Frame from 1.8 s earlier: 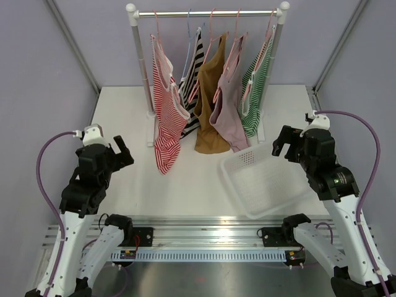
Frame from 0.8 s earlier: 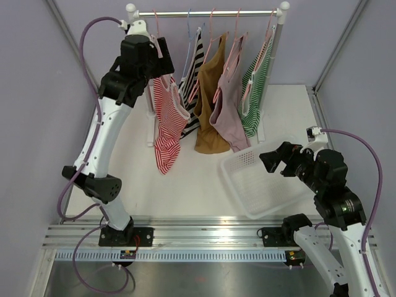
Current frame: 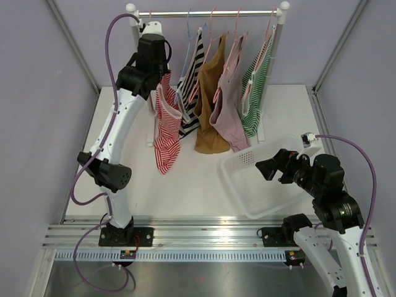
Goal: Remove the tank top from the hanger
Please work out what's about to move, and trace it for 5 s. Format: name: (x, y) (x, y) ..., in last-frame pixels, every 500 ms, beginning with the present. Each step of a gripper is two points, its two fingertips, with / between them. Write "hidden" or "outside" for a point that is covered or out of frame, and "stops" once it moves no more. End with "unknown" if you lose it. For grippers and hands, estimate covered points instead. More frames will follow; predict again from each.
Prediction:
red and white striped tank top: (168, 115) (168, 114) (167, 112) (164, 111) (157, 127) (152, 154) (157, 163) (161, 163) (162, 162) (163, 162) (166, 159)
pink wire hanger: (156, 59) (157, 59) (156, 53) (149, 55) (134, 95) (126, 144) (150, 168) (155, 171) (156, 170) (156, 169) (158, 162)
robot's left gripper: (157, 64)/(158, 64) (159, 62)/(159, 62) (158, 59)/(158, 59) (148, 52)/(148, 52) (134, 100)/(134, 100) (123, 154)/(123, 154) (142, 174)/(143, 174) (151, 178)/(151, 178) (148, 177)/(148, 177) stops
robot's right gripper: (257, 163)/(275, 164) (255, 164)/(273, 165) (256, 164)/(273, 164) (256, 163)/(273, 163) (254, 160)/(270, 157) (252, 157)/(266, 151) (229, 147)/(236, 145) (189, 156)/(199, 148) (183, 148)/(193, 143) (192, 142)/(192, 142) (205, 127)/(205, 127)

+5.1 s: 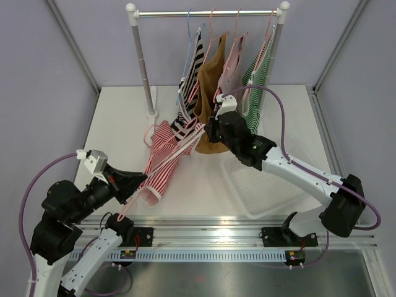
red and white striped tank top: (167, 158) (163, 158) (162, 171) (170, 186) (170, 186) (170, 186) (170, 186) (170, 186) (176, 181) (195, 166) (244, 162)
pink wire hanger: (158, 160) (160, 119) (127, 79) (127, 86) (150, 77) (163, 53) stops
robot's left gripper: (146, 174)/(146, 174) (149, 142)/(149, 142) (129, 103)/(129, 103) (130, 111)/(130, 111) (149, 77)/(149, 77) (163, 59)/(163, 59) (145, 74)/(167, 68) (104, 142)/(129, 135) (107, 158)/(131, 152) (98, 159)/(122, 151) (99, 158)/(123, 150)
robot's right gripper: (207, 126)/(207, 126) (191, 144)/(191, 144) (194, 164)/(194, 164) (193, 174)/(212, 164) (201, 179)/(216, 166) (205, 188)/(218, 175) (188, 189)/(204, 177) (164, 184)/(180, 171) (172, 183)/(172, 183) (192, 156)/(192, 156) (258, 145)/(258, 145)

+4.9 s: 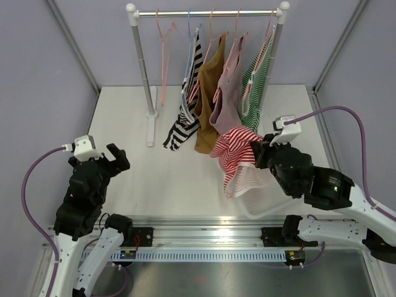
red and white striped tank top: (241, 160) (265, 180) (270, 177) (271, 175) stops
black and white striped tank top: (187, 103) (187, 103) (187, 103) (187, 103) (187, 103) (187, 102) (184, 100) (177, 101) (161, 142) (162, 168) (165, 167)
blue wire hanger: (189, 56) (189, 56) (189, 56) (189, 56) (189, 56) (188, 56) (182, 55) (167, 58) (140, 119) (149, 163) (154, 168)
robot's left gripper: (99, 158)/(123, 150) (101, 158)/(125, 150) (119, 126)/(142, 124) (159, 65)/(185, 67) (183, 65)/(194, 67) (188, 60)/(188, 60) (181, 58)/(181, 58) (166, 57)/(166, 57) (134, 121)/(134, 121) (145, 174)/(145, 174) (150, 178)/(150, 178)
robot's right gripper: (253, 142)/(253, 142) (276, 161)/(280, 162) (260, 147)/(285, 151) (244, 162)/(262, 157) (246, 173)/(262, 165) (238, 175)/(253, 168) (237, 174)/(251, 167) (237, 173)/(250, 164) (219, 163)/(228, 151) (172, 164)/(186, 154) (182, 145)/(182, 144)

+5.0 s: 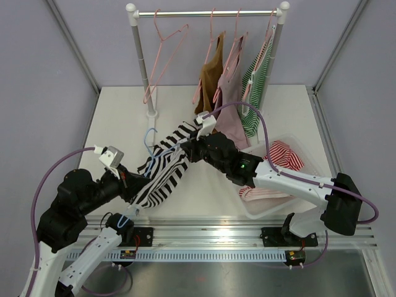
black and white striped tank top: (165, 167) (169, 163) (169, 165) (168, 169) (166, 174) (171, 188) stops
blue wire hanger: (154, 168) (157, 167) (155, 158) (156, 95) (161, 86) (164, 89) (177, 54) (175, 53) (173, 54) stops
robot's left gripper: (150, 178)/(150, 178) (150, 179)/(150, 179) (148, 172)/(148, 172) (151, 114)/(151, 114) (161, 105)/(161, 105) (164, 99)/(164, 99) (178, 61)/(178, 61) (174, 59)/(174, 59) (160, 63)/(183, 62) (113, 114)/(138, 113) (99, 159)/(123, 152)
robot's right gripper: (182, 144)/(182, 144) (202, 137)/(202, 137) (197, 144)/(197, 144) (191, 173)/(191, 173) (187, 190)/(187, 190) (193, 194)/(211, 181) (203, 194)/(219, 181) (195, 205)/(209, 192) (191, 199)/(208, 186) (171, 184)/(188, 170) (166, 202)/(180, 187)

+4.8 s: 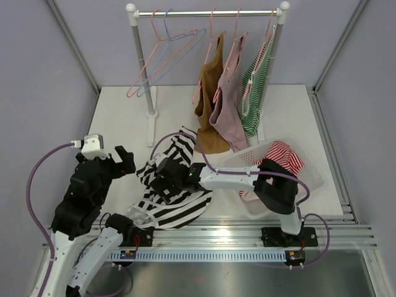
black and white striped tank top: (172, 188) (172, 187) (179, 172) (246, 158) (264, 175) (264, 182) stops
robot's left gripper: (107, 157)/(131, 152) (97, 159)/(121, 151) (97, 158)/(122, 151) (98, 158)/(122, 151) (98, 158)/(123, 151) (101, 157)/(125, 151) (133, 135)/(154, 135) (184, 59)/(207, 64) (207, 57)/(216, 60) (208, 49)/(210, 49) (207, 52)/(211, 54)
robot's right gripper: (163, 197)/(178, 182) (171, 191)/(171, 191) (186, 165)/(186, 165) (260, 146)/(260, 146) (275, 160)/(275, 160) (252, 177)/(258, 177) (255, 160)/(277, 163) (243, 175)/(259, 172) (245, 187)/(258, 183) (245, 189)/(258, 184) (248, 191)/(260, 187)

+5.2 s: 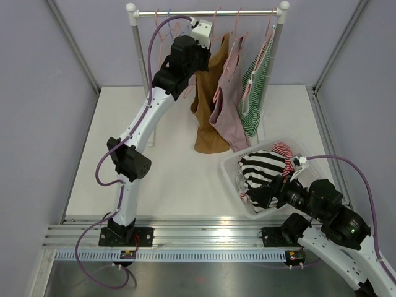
brown tank top: (210, 103) (210, 103) (210, 103) (207, 100) (195, 109) (167, 143) (163, 173) (167, 178) (167, 178) (170, 177) (170, 176)
pink wire hanger: (209, 53) (209, 54) (209, 54) (202, 52) (180, 65) (138, 110) (140, 159) (148, 174) (148, 174) (150, 170) (150, 164)
robot's left gripper: (209, 53)/(209, 54) (208, 50)/(211, 51) (210, 50)/(210, 50) (204, 45)/(204, 45) (185, 58)/(185, 58) (133, 97)/(133, 97) (139, 163)/(139, 163) (147, 171)/(147, 171) (145, 172)/(145, 172) (145, 172)/(145, 172) (145, 163)/(145, 163)
robot's right gripper: (248, 191)/(260, 186) (245, 189)/(257, 185) (245, 189)/(257, 185) (245, 189)/(257, 185) (246, 186)/(259, 180) (228, 177)/(239, 168) (188, 168)/(198, 160) (171, 151)/(184, 144) (176, 148)/(176, 148) (198, 136)/(198, 136) (187, 144)/(188, 144)

